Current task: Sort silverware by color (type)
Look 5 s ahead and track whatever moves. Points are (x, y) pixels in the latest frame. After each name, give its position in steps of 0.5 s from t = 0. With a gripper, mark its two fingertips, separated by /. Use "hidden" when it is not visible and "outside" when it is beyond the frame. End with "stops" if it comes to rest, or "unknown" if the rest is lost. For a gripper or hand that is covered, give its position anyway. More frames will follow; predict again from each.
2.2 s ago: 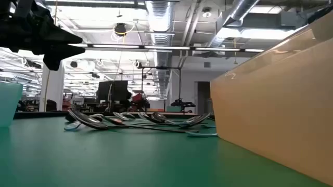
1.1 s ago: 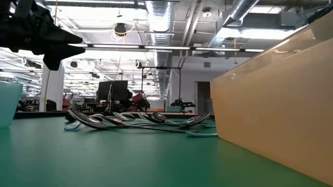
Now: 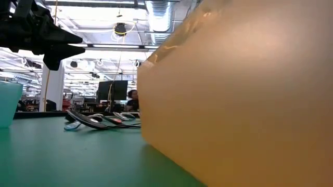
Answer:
orange plastic bin: (246, 94) (281, 97) stops
robot's left gripper: (84, 51)/(81, 42) (84, 51)/(81, 42) (84, 51)/(81, 42) (84, 51)/(81, 42) (84, 51)/(81, 42) (84, 51)/(81, 42) (84, 54)/(84, 47) (84, 54)/(84, 47) (83, 56)/(85, 51) stops

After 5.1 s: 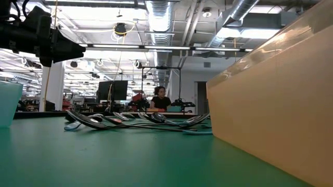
robot's left gripper: (83, 56)/(85, 51) (83, 56)/(85, 51) (83, 56)/(85, 51) (83, 55)/(85, 50) (84, 54)/(85, 49) (84, 52)/(85, 45) (85, 51)/(85, 44) (84, 53)/(85, 46) (85, 52)/(84, 45) (85, 51)/(85, 43) (85, 43)/(85, 34)
robot's right gripper: outside outside outside outside outside outside outside outside outside (257, 38)/(252, 42) (251, 40)/(249, 47)

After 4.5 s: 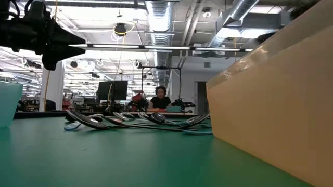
black spoon: (200, 121) (200, 121) (200, 121) (200, 121) (200, 121) (200, 121) (200, 121) (200, 121) (200, 121) (200, 121) (198, 110)
robot's left gripper: (85, 51)/(85, 43) (85, 43)/(85, 34) (83, 20)/(81, 7) (82, 15)/(82, 4) outside outside (97, 8)/outside (105, 27)/(105, 18) (107, 30)/(108, 22) stops
robot's right gripper: (257, 38)/(252, 42) (251, 40)/(249, 47) (250, 41)/(248, 48) (245, 17)/(245, 23) (229, 28)/(232, 33) (216, 40)/(220, 45) (220, 57)/(222, 61) (226, 72)/(226, 76) (218, 97)/(216, 99) (211, 116)/(209, 116) (210, 129)/(209, 127)

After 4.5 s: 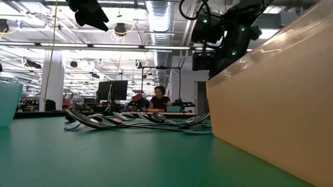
black spoon: (200, 121) (198, 110) (195, 99) (191, 85) (195, 49) (263, 35) hidden hidden hidden hidden hidden
robot's left gripper: (107, 30)/(108, 22) (107, 30)/(108, 23) (107, 31)/(108, 24) (106, 33)/(109, 27) (112, 28)/(114, 23) (112, 28)/(116, 21) (112, 29)/(116, 21) (111, 29)/(116, 21) (111, 29)/(115, 21) (112, 28)/(114, 19) (112, 27)/(114, 17)
robot's right gripper: (211, 116)/(209, 116) (210, 129)/(209, 127) (207, 125)/(207, 125) (192, 90)/(193, 91) (197, 53)/(197, 54) (271, 35)/(271, 35) outside outside outside outside (264, 37)/(268, 41)

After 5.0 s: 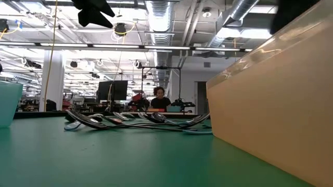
robot's left gripper: (112, 27)/(114, 17) (110, 28)/(111, 18) (109, 28)/(110, 18) (107, 24)/(108, 14) stops
robot's right gripper: (264, 37)/(268, 41) (203, 48)/(206, 50) (161, 74)/(166, 75) (144, 89)/(150, 90) (148, 108)/(153, 108) (151, 117)/(157, 116) (150, 117)/(156, 116) (150, 117)/(157, 116) (152, 119)/(159, 117) (156, 120)/(161, 119) (157, 119)/(157, 119)

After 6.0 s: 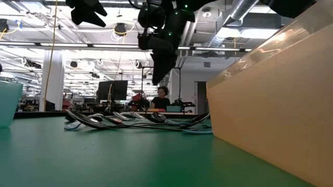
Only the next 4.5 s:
robot's left gripper: (105, 26)/(106, 16) (103, 28)/(104, 19) (103, 28)/(104, 18) (103, 27)/(104, 18) (107, 25)/(108, 15) (133, 48)/(133, 43) (147, 89)/(144, 90) (154, 110)/(150, 113) (150, 120)/(147, 122) (147, 122)/(147, 122)
robot's right gripper: (153, 85)/(154, 86) (144, 108)/(151, 107) (147, 118)/(155, 115) (150, 118)/(155, 116) (146, 98)/(147, 98) (168, 23)/(169, 23) outside (195, 2)/(195, 3) stops

